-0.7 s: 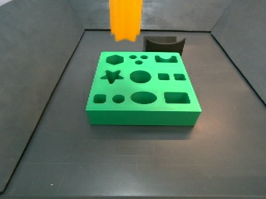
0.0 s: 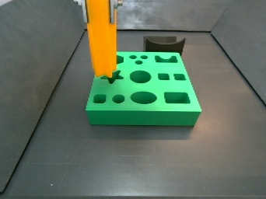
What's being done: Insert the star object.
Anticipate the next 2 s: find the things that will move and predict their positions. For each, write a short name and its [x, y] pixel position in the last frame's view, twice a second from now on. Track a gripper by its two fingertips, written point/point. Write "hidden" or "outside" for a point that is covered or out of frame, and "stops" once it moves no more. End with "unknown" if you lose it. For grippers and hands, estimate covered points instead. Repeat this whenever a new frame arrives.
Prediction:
orange star peg: [103, 36] [108, 40] [110, 41] [110, 43] [111, 45]
robot gripper: [86, 22]/[112, 23] [93, 28]/[117, 30] [94, 28]/[116, 33] [95, 29]/[115, 35] [96, 30]/[115, 37]

